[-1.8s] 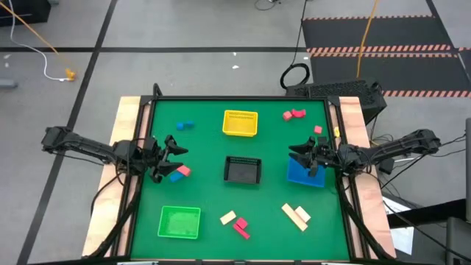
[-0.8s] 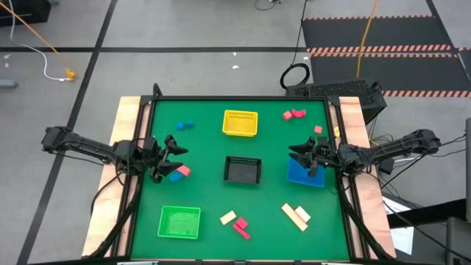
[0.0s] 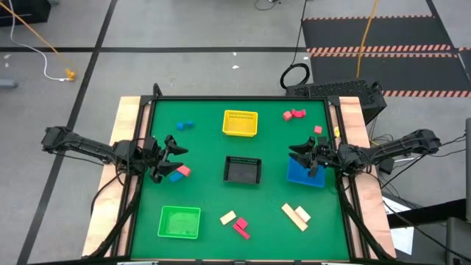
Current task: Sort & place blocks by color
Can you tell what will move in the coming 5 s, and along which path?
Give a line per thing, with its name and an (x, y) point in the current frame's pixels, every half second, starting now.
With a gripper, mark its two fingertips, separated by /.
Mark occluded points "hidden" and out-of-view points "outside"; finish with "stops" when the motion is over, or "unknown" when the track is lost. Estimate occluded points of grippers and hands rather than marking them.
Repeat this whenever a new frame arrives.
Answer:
robot's right gripper: (288, 155)/(289, 149) (288, 155)/(289, 148) (303, 129)/(300, 129) (313, 117)/(309, 116) (304, 109)/(304, 107) (286, 101)/(292, 98) (298, 115)/(306, 115) (310, 129)/(318, 129) (314, 128)/(323, 127) (311, 131)/(319, 132) (311, 129)/(319, 132)

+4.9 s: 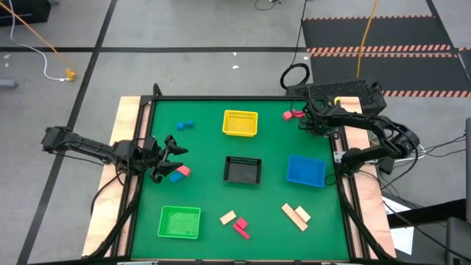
red cube: hidden (316, 130) (316, 130) hidden (293, 159) (310, 184) (307, 178) (305, 172) stops
robot's left gripper: (188, 152)/(182, 164) (188, 152)/(182, 164) (188, 152)/(182, 164) (188, 152)/(182, 164) (188, 152)/(182, 164) (188, 152)/(182, 164) (188, 152)/(182, 164) (186, 148)/(179, 159) (187, 145)/(180, 153) (185, 135)/(181, 140) (178, 128)/(173, 136)
robot's right gripper: (312, 130)/(319, 132) (312, 126)/(318, 129) (309, 126)/(314, 128) (283, 129)/(286, 129) (284, 160)/(284, 159) (305, 185)/(308, 184) (312, 180)/(316, 178) (310, 176)/(317, 172) (300, 167)/(306, 163) (281, 149)/(286, 143) (273, 135)/(276, 130)

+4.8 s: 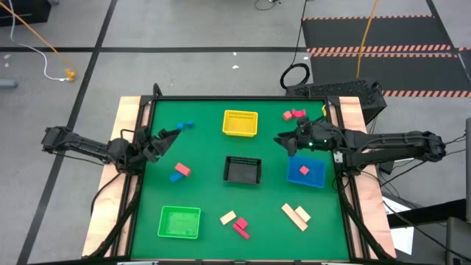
blue wedge block: (176, 176) (176, 176) (176, 176) (176, 176) (176, 176) hidden hidden hidden hidden (199, 162) (218, 145)
robot's left gripper: (181, 131)/(176, 137) (170, 121)/(164, 133) (188, 128)/(184, 140) (193, 157)/(195, 167) (175, 170)/(177, 182) (173, 170)/(178, 181) (169, 170)/(175, 181) (170, 172)/(176, 182) (168, 187)/(171, 192) (192, 169)/(194, 174) (218, 145)/(221, 149)
robot's right gripper: (274, 138)/(277, 134) (273, 133)/(275, 129) (272, 134)/(275, 129) (272, 132)/(275, 125) (272, 132)/(275, 124) (272, 133)/(275, 125) (272, 133)/(275, 125) (272, 133)/(276, 125) (272, 133)/(276, 125) (269, 129)/(272, 128) (250, 130)/(252, 131)

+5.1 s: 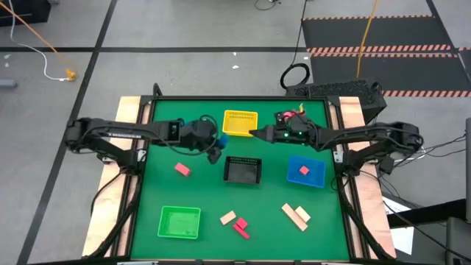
blue wedge block: (223, 141) (230, 137) (230, 135) (230, 135) (230, 134) (232, 130) (241, 121) (244, 129) stops
robot's left gripper: (222, 142)/(225, 146) (229, 139)/(232, 143) (229, 136)/(232, 141) (229, 136)/(232, 140) (226, 137)/(229, 141) (225, 135)/(230, 141) (225, 136)/(230, 141) (225, 141)/(230, 145) (193, 167)/(197, 174) (187, 165)/(184, 173) (185, 164)/(181, 171)
robot's right gripper: (249, 132)/(251, 133) (237, 130)/(239, 132) (233, 132)/(236, 134) (230, 130)/(234, 131) (225, 134)/(228, 134) (229, 131)/(230, 130) (242, 115)/(243, 115) (241, 119)/(247, 114) (255, 117)/(260, 112) (269, 146)/(274, 140) (269, 147)/(274, 141)

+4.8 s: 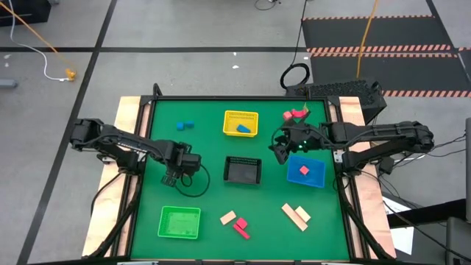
red arch block: hidden hidden (205, 163) (227, 153) (230, 150) (230, 150) (230, 149) (238, 149) (264, 156) (295, 165) (305, 169)
robot's left gripper: (183, 163)/(180, 171) (185, 164)/(183, 171) (202, 164)/(203, 170) (230, 147)/(232, 154) (230, 147)/(232, 154) (230, 145)/(232, 152) (231, 144)/(233, 151) (231, 140)/(235, 155) (229, 142)/(234, 155) stops
robot's right gripper: (269, 147)/(274, 140) (269, 147)/(275, 141) (268, 146)/(274, 141) (246, 147)/(252, 146) (229, 148)/(233, 149) (229, 146)/(233, 147) (230, 147)/(233, 147) (235, 147)/(238, 147) (262, 150)/(265, 149) (298, 166)/(303, 165) (305, 172)/(310, 170)

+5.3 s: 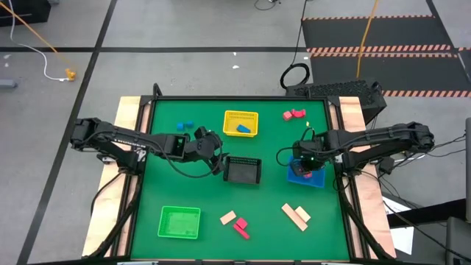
red arch block: (305, 172) (295, 174) hidden (295, 174) stops
robot's right gripper: (302, 173)/(309, 170) (295, 179)/(304, 177) (271, 196)/(274, 195) (287, 221)/(293, 219) (300, 212)/(307, 210) (294, 219)/(299, 217) (298, 212)/(301, 210) (292, 217)/(294, 215) (292, 222)/(296, 217) (307, 213)/(315, 207) (299, 214)/(307, 208)

